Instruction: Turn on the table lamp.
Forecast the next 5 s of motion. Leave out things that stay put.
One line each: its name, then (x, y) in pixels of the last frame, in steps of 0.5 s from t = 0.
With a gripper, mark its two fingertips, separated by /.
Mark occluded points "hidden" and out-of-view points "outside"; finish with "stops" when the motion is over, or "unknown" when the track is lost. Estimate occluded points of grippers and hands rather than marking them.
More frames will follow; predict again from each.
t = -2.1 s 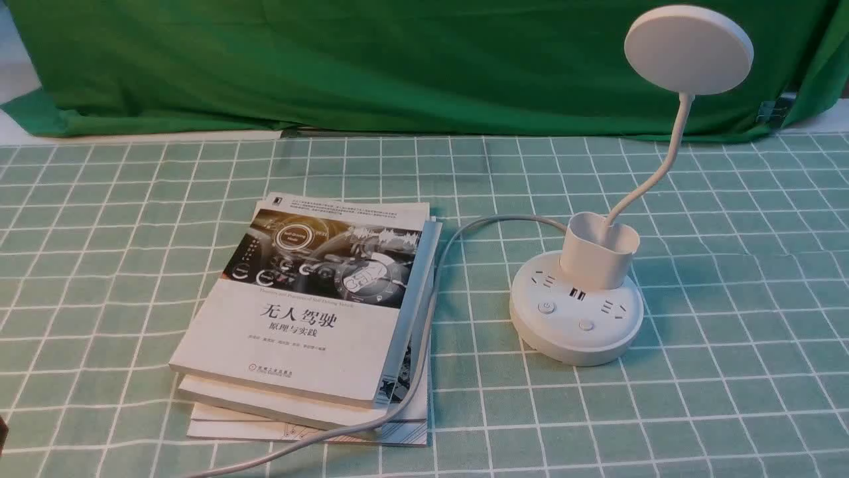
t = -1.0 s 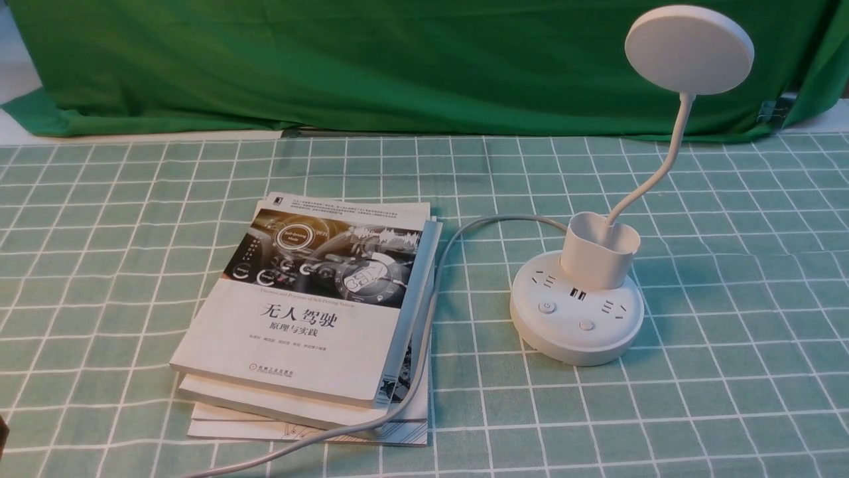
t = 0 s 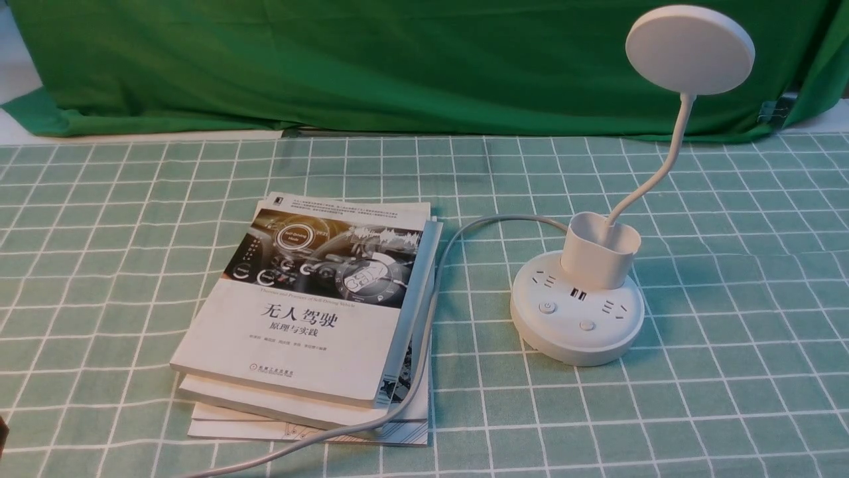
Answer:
white table lamp: (629, 197) (629, 197) (629, 197) (629, 197) (614, 181) (621, 182) (628, 184) stops
robot's right gripper: outside outside (777, 261)/(780, 259) (617, 326)/(619, 325) (583, 309)/(585, 307) (590, 306)/(592, 304) (589, 316)/(591, 315) (608, 323)/(610, 321) (623, 300)/(626, 299) (617, 277)/(620, 277) (603, 287)/(606, 286)

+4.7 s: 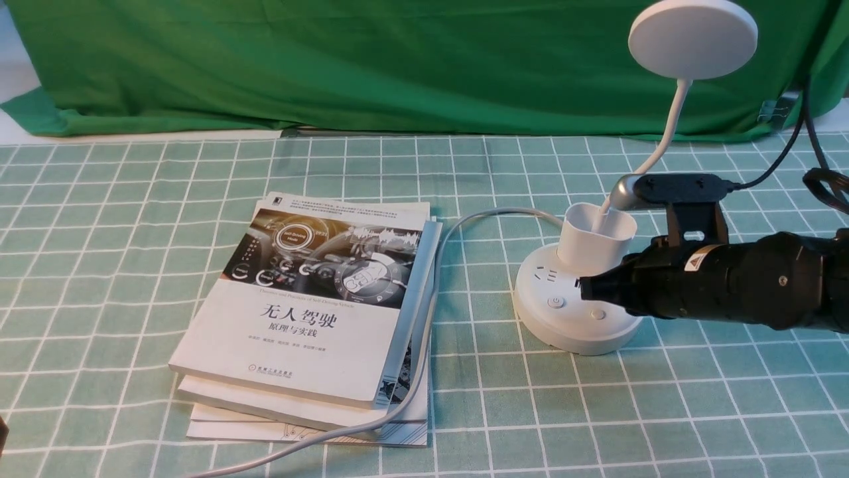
white table lamp: (631, 186) (631, 186) (631, 186) (631, 186) (638, 191) (639, 193) (638, 192) (640, 193) stops
robot's right gripper: (613, 280)/(616, 279) (602, 297)/(605, 296) (602, 300)/(604, 300) (598, 303)/(600, 303) (605, 295)/(608, 295) (607, 299)/(609, 298) (605, 313)/(607, 312) (590, 313)/(593, 312) (607, 275)/(610, 274) (697, 290)/(700, 289) outside

